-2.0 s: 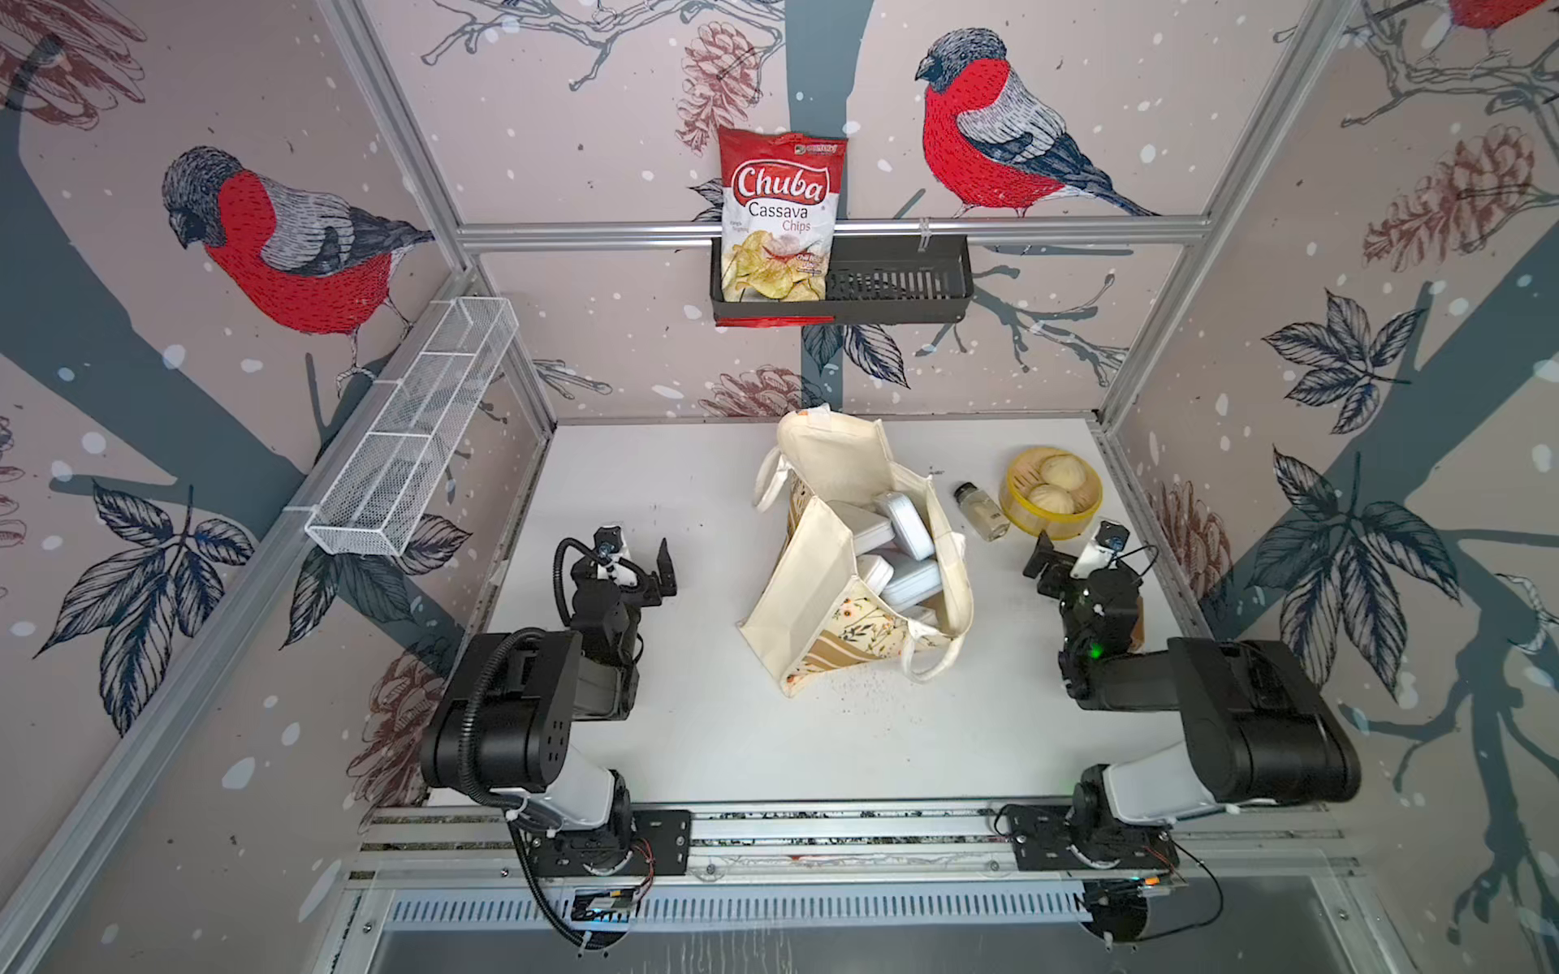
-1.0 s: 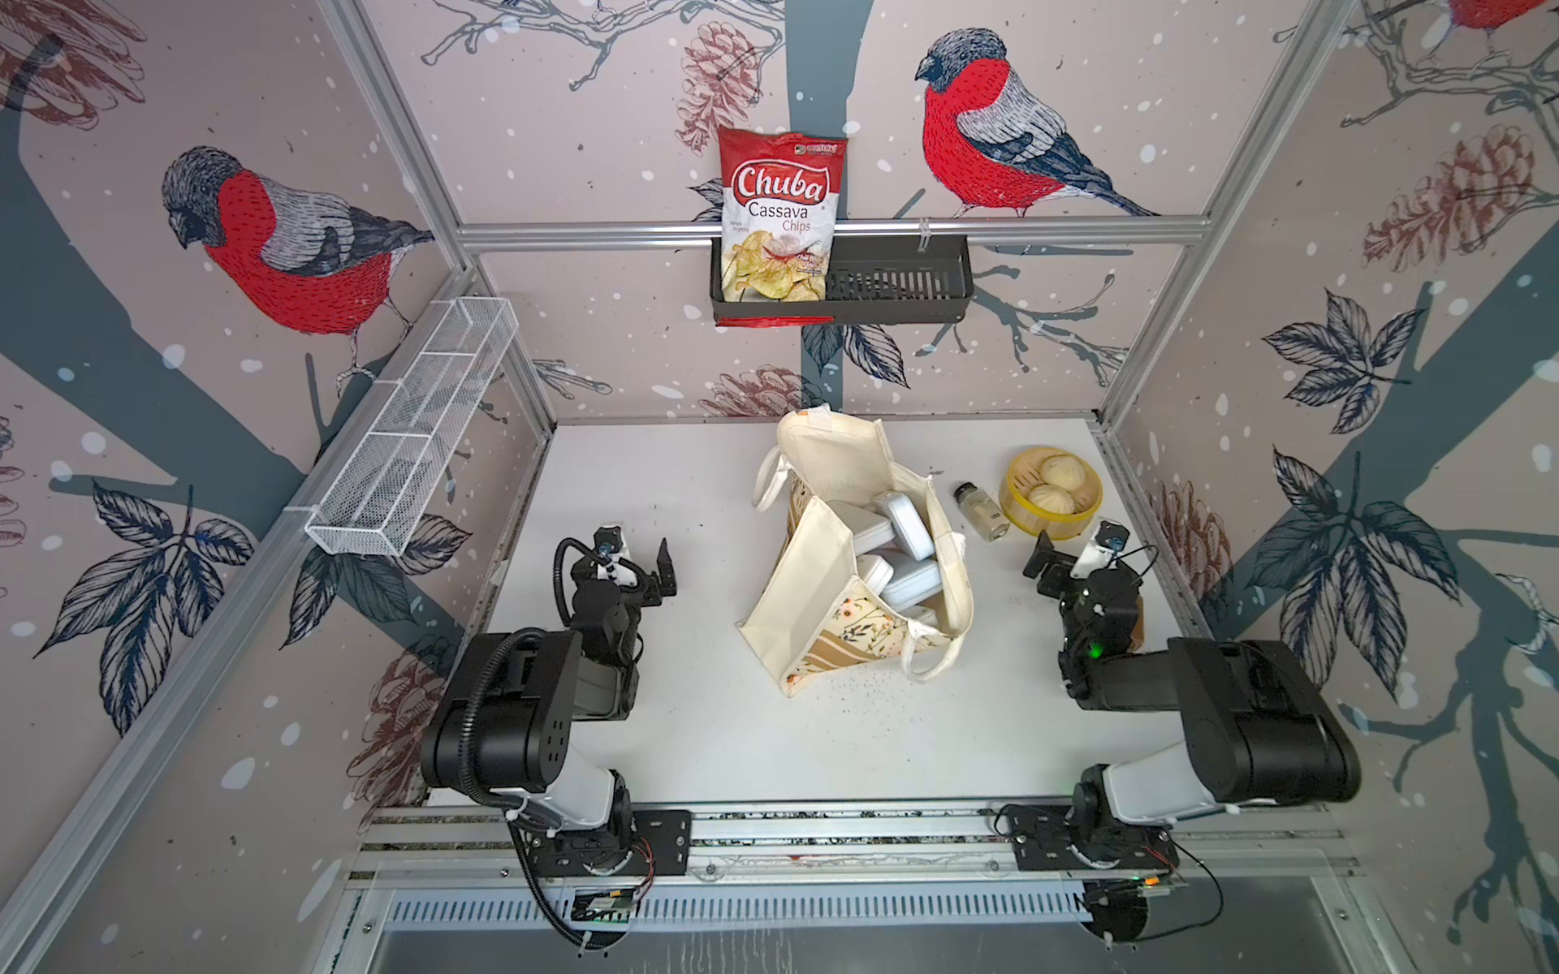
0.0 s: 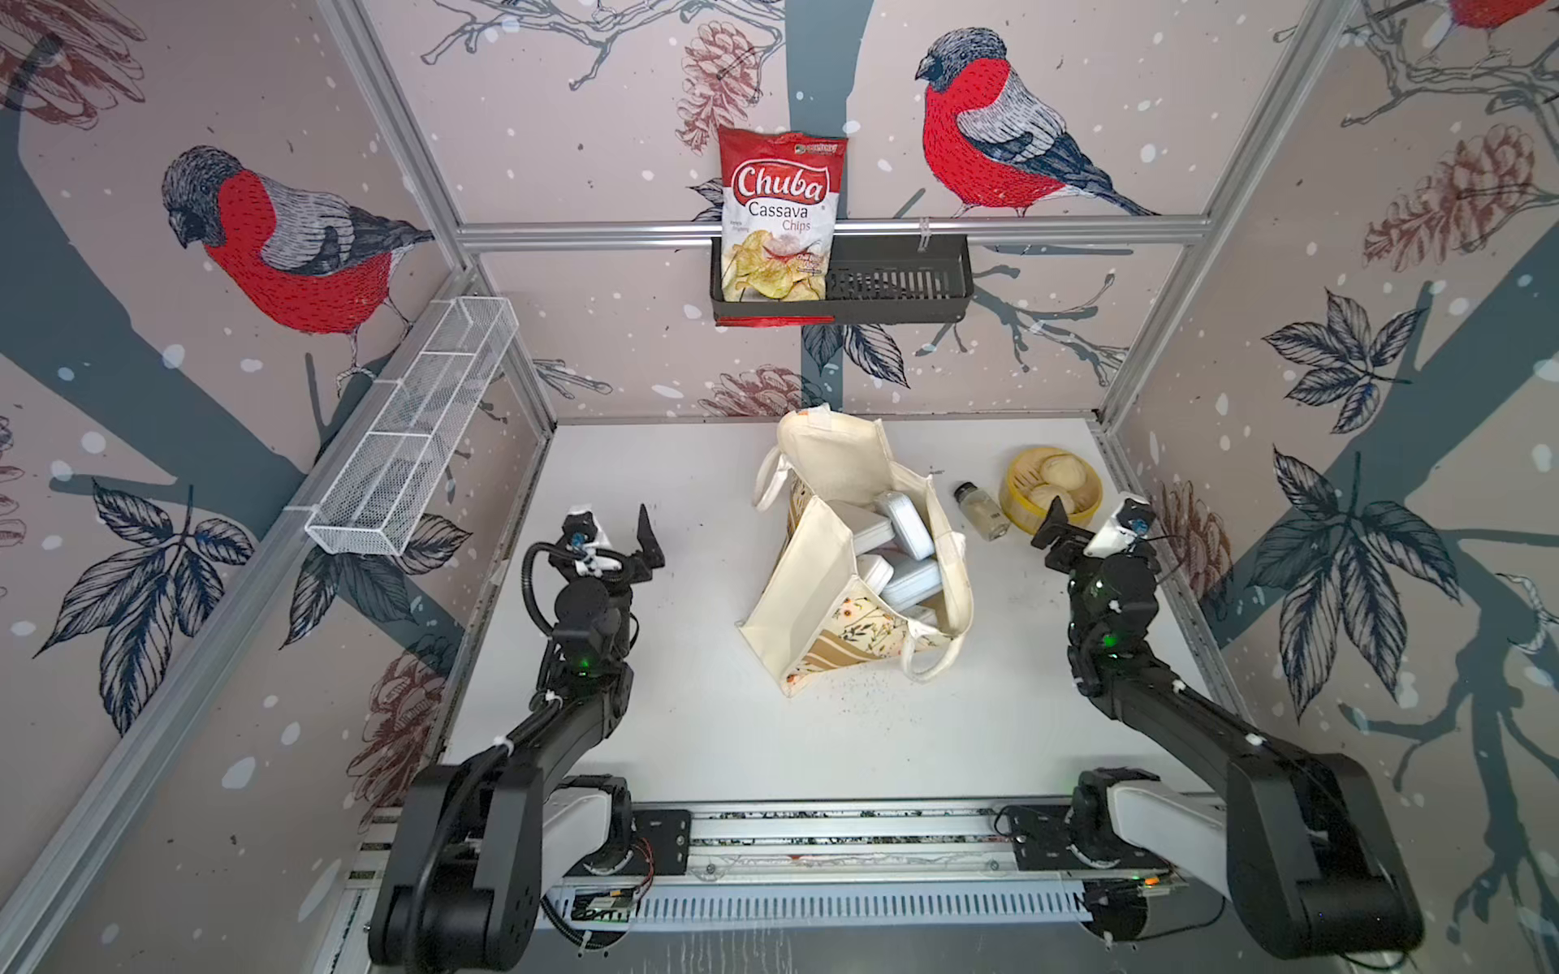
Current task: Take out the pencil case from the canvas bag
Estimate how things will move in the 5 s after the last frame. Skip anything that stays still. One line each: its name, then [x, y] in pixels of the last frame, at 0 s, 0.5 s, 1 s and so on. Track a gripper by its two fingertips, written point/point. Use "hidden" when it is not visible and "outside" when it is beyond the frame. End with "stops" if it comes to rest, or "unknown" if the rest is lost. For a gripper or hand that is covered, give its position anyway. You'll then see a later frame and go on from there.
cream canvas tote bag: [853, 553] [853, 553] [853, 553] [853, 553] [855, 553] [823, 521] [787, 506] stops
light blue pencil case: [904, 524] [904, 524] [904, 524] [904, 524] [908, 528] [875, 499] [838, 473] [824, 469] [828, 478] stops
white pencil case: [872, 575] [872, 575] [872, 575] [872, 575] [874, 577] [847, 548] [815, 513] stops
robot's left gripper: [578, 514]/[638, 503] [678, 392]/[723, 387] [761, 406]/[797, 403] [784, 427]/[808, 426] [802, 433]/[803, 433] [765, 403]/[766, 403] [710, 400]/[710, 400] stops
robot's right gripper: [1052, 500]/[1114, 519] [960, 459]/[1013, 464] [901, 521]/[954, 516] [923, 524]/[974, 521] [925, 526]/[973, 524] [892, 500]/[942, 497] [827, 454]/[871, 445] [788, 438]/[824, 426] [799, 452]/[835, 436] [802, 461]/[831, 446] [807, 463]/[829, 451]

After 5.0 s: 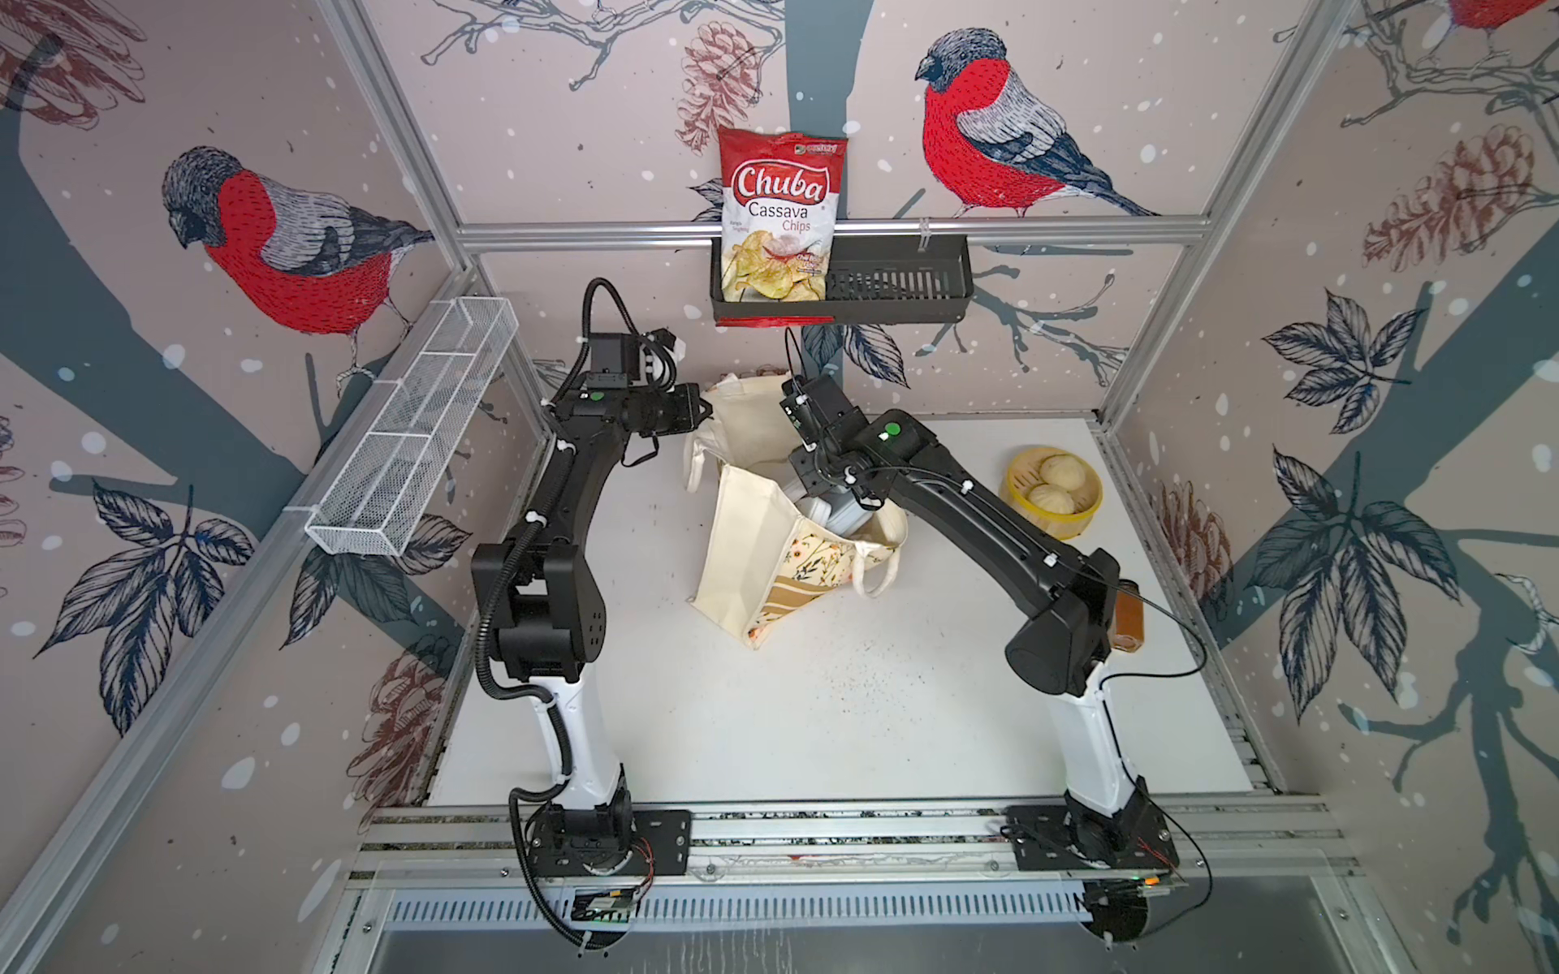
cream canvas tote bag: [782, 509] [782, 509] [787, 514] [781, 512] [776, 509] [734, 501] stops
light blue pencil case: [828, 482] [828, 482] [828, 443] [863, 433] [897, 423] [954, 425] [935, 487] [892, 528] [879, 553] [843, 577] [840, 586]
white pencil case: [814, 514] [814, 514] [818, 519] [812, 513] [805, 508] [769, 493] [758, 487] stops
robot's left gripper: [712, 410]/[712, 410] [712, 411]/[712, 411] [712, 408]/[712, 408] [707, 407]/[707, 407] [694, 409]/[694, 408] [635, 407]/[635, 407] stops
robot's right gripper: [807, 463]/[829, 451] [811, 465]/[828, 455] [821, 441]/[840, 432] [858, 447]/[877, 441] [918, 431]/[935, 432] [997, 434]/[1011, 439] [956, 496]/[967, 505] [915, 538]/[923, 549] [899, 561]/[905, 574] [862, 581]/[867, 594] [855, 596]/[856, 611]

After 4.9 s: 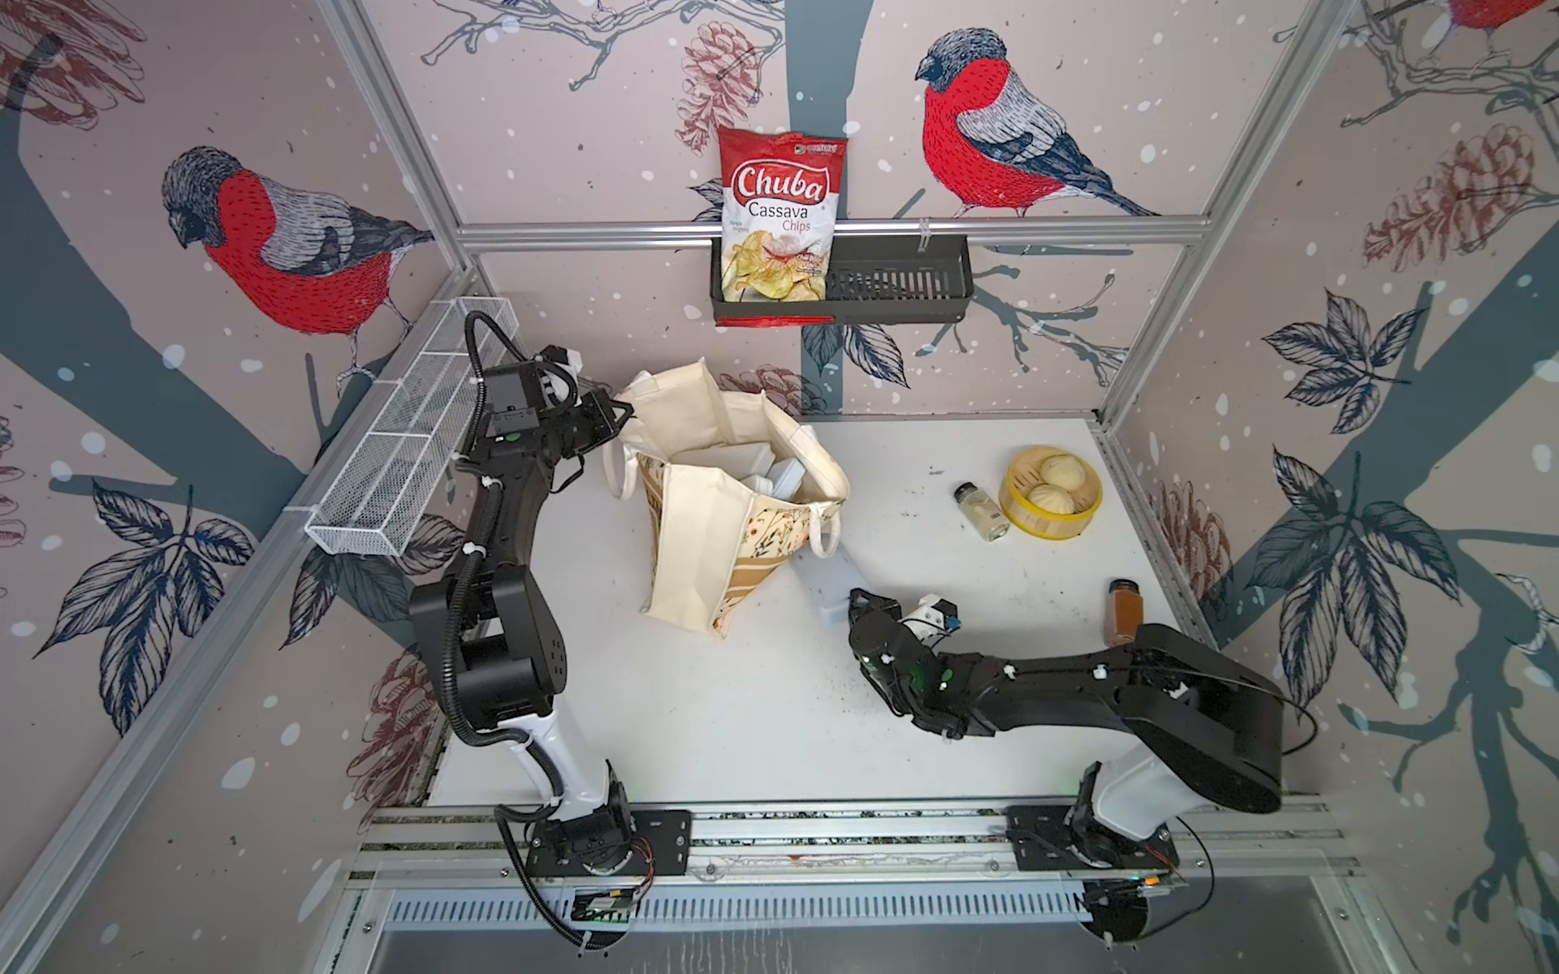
cream canvas tote bag: [724, 494] [724, 494] [724, 494] [724, 494] [724, 494] [724, 494] [727, 495] [735, 497] [743, 499] [753, 509] [743, 519]
white pencil case: [755, 487] [755, 487] [755, 487] [755, 487] [755, 487] [755, 487] [758, 489] [765, 494] [772, 499] [784, 514] hidden
robot's left gripper: [632, 409]/[632, 408] [633, 408]/[633, 408] [634, 408]/[635, 408] [635, 409]/[635, 409] [635, 410]/[636, 410] [636, 410]/[636, 410] [636, 410]/[636, 410] [637, 410]/[637, 410] [668, 407]/[668, 407] [681, 404]/[681, 404] [689, 402]/[689, 402]
robot's right gripper: [854, 594]/[856, 608] [876, 598]/[877, 612] [878, 593]/[879, 608] [877, 595]/[881, 618] [873, 594]/[878, 628] [857, 594]/[864, 629] [859, 590]/[877, 637] [858, 588]/[878, 634] [883, 560]/[910, 595] [857, 482]/[892, 491] [771, 475]/[816, 472]

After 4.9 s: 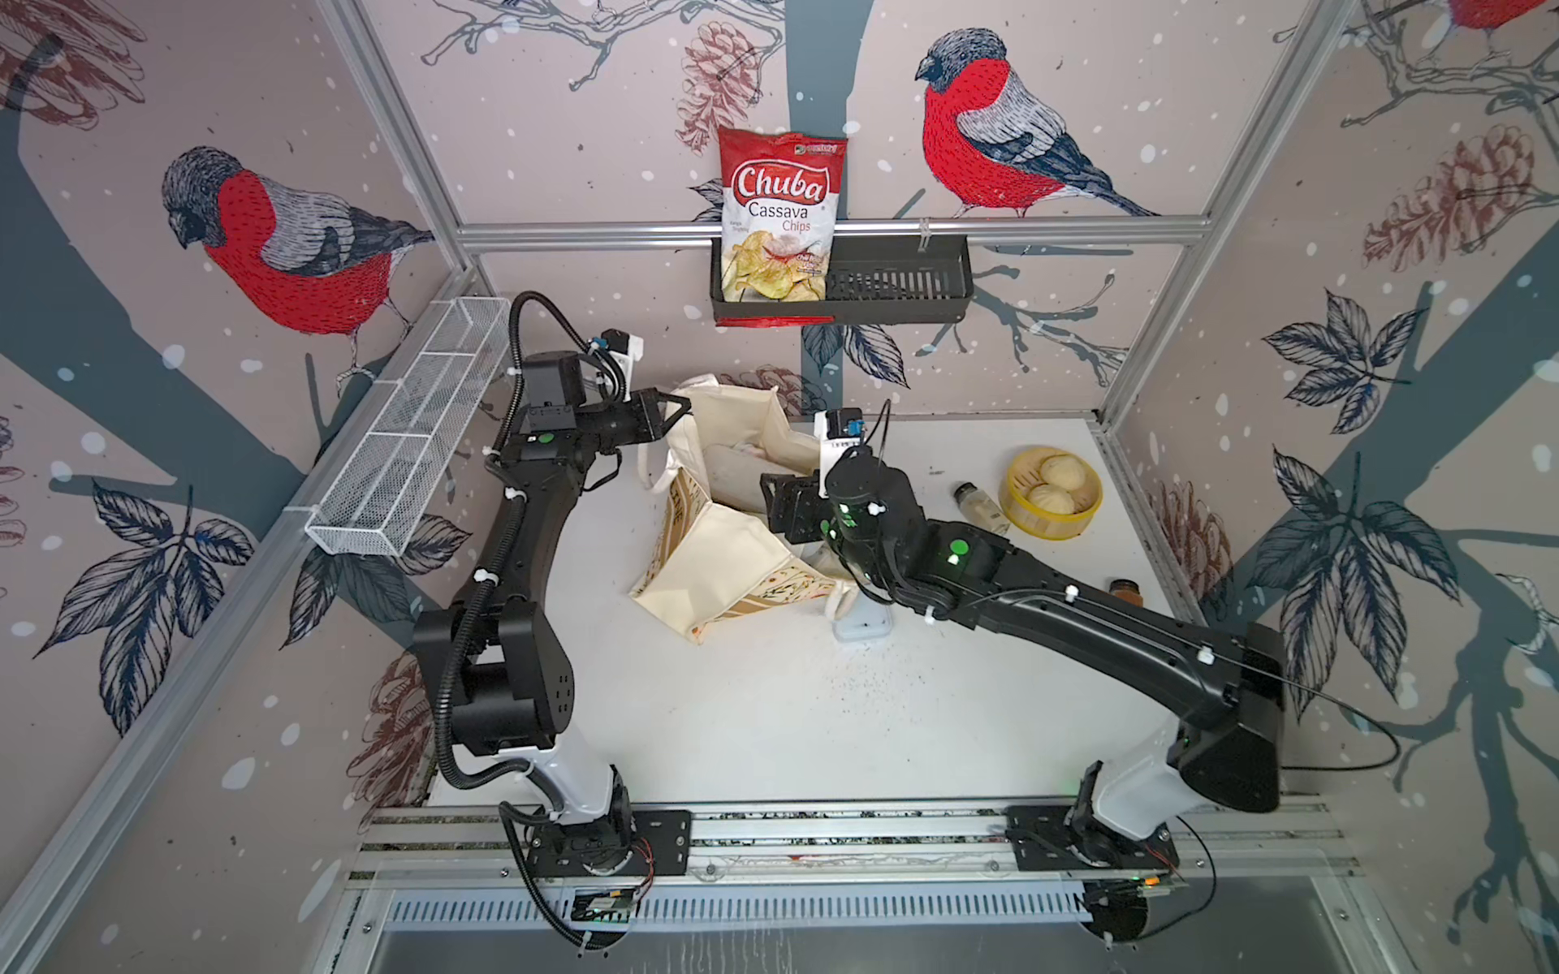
robot's right gripper: [764, 477]/[811, 473] [760, 485]/[806, 488] [754, 512]/[798, 516] [752, 530]/[793, 536] [740, 541]/[775, 548] [737, 552]/[767, 559] [735, 568]/[759, 573] [732, 579]/[753, 584] [738, 573]/[754, 576] [744, 568]/[758, 572] [754, 558]/[768, 561]

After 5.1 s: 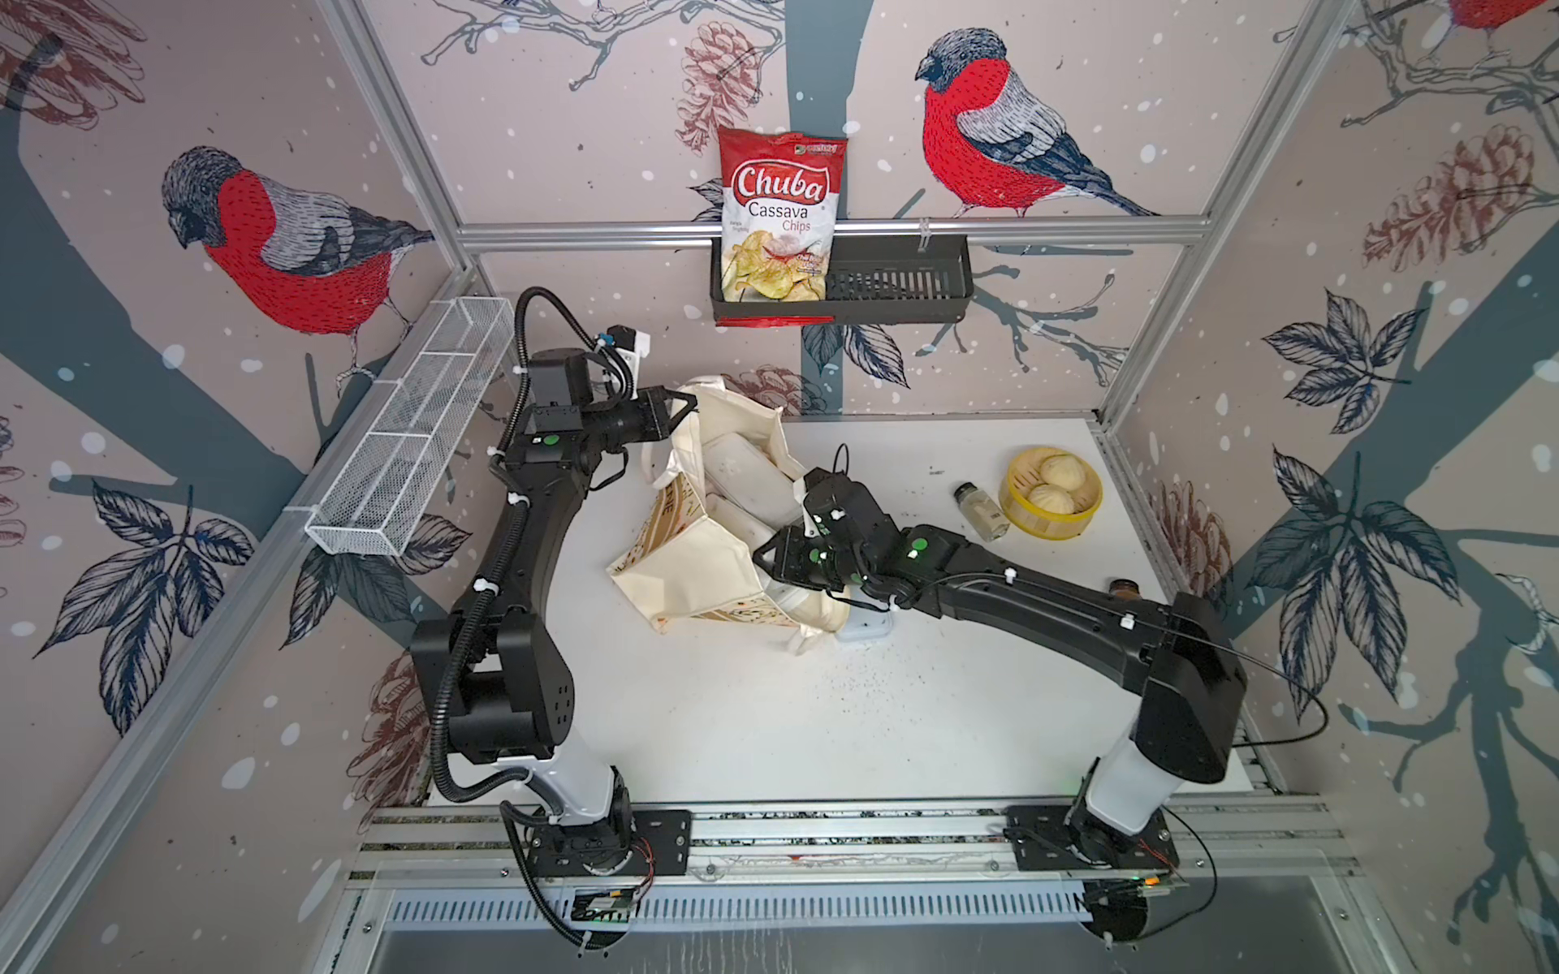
white pencil case: [750, 533] [750, 533] [750, 533] [755, 531] [792, 517] [891, 474] [943, 501] [948, 538] [929, 564] [924, 563] [918, 558]
robot's right gripper: [755, 556]/[769, 560] [756, 551]/[773, 555] [746, 553]/[765, 559] [755, 548]/[769, 552] [807, 529]/[821, 533] [917, 489]/[930, 496] [983, 497]/[996, 507] [965, 537]/[978, 544] [949, 570]/[961, 576] [950, 568]/[961, 576] [938, 571]/[948, 579]

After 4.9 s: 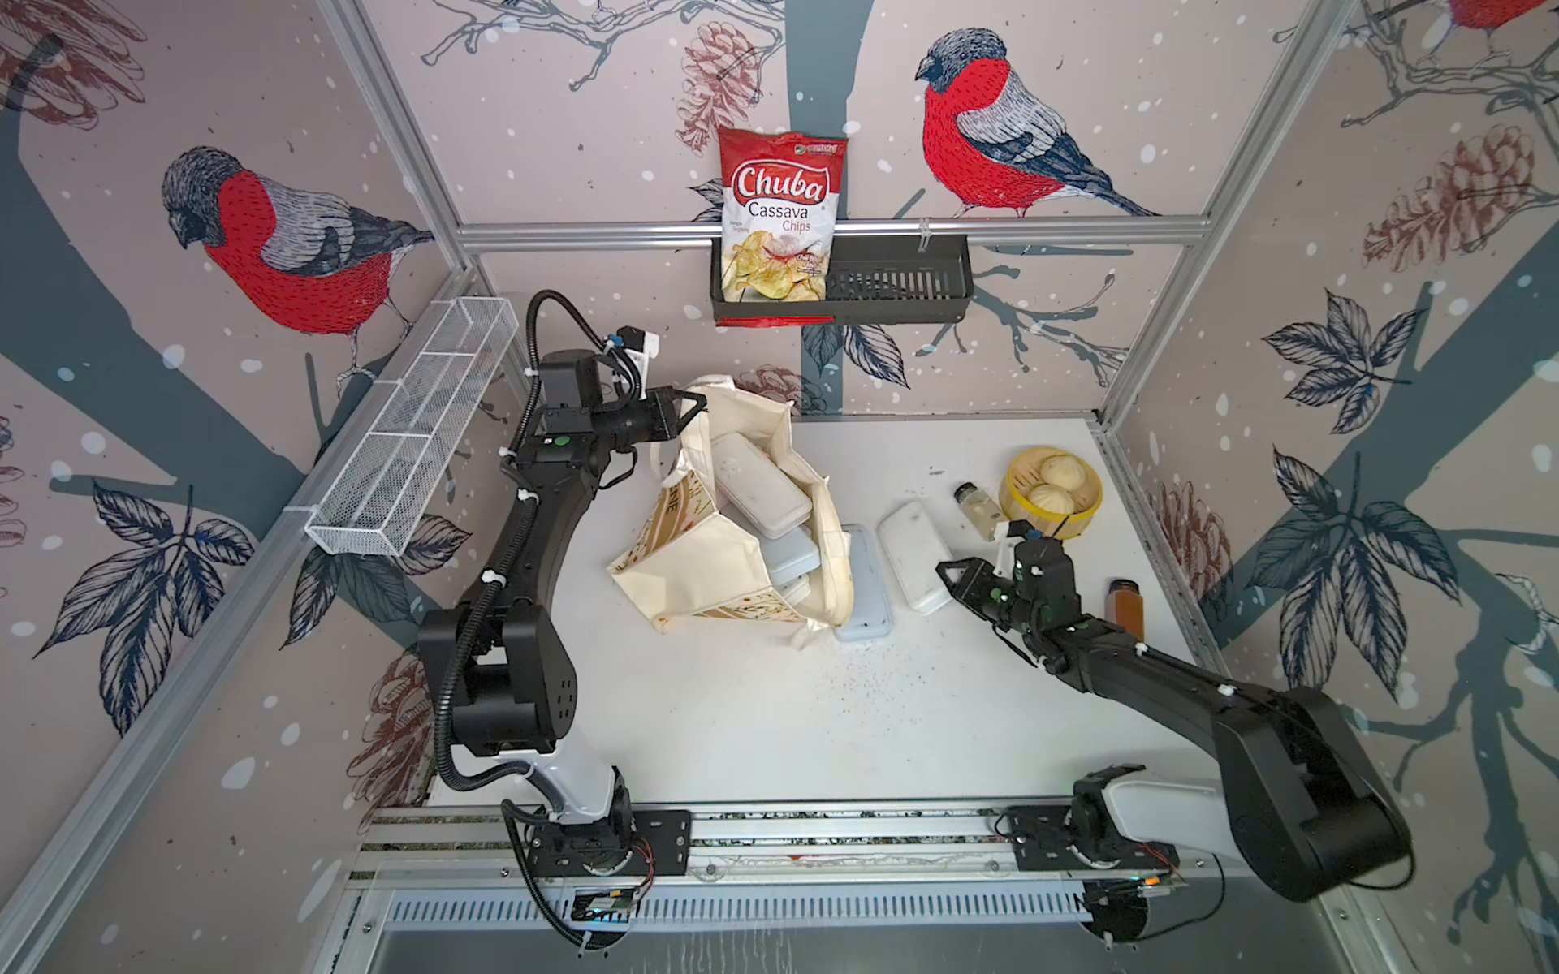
white pencil case: [918, 558] [915, 562] [909, 565] [910, 565] [916, 565] [923, 569] [923, 572] [919, 578] [913, 584] stops
robot's right gripper: [938, 570]/[949, 577] [936, 580]/[946, 587] [930, 584]/[940, 591] [924, 591]/[934, 597] [928, 593]/[939, 600] [934, 595]/[962, 611] [923, 567]/[952, 580] [899, 558]/[929, 564] [900, 565]/[932, 573] [902, 573]/[937, 583] [913, 586]/[948, 595]

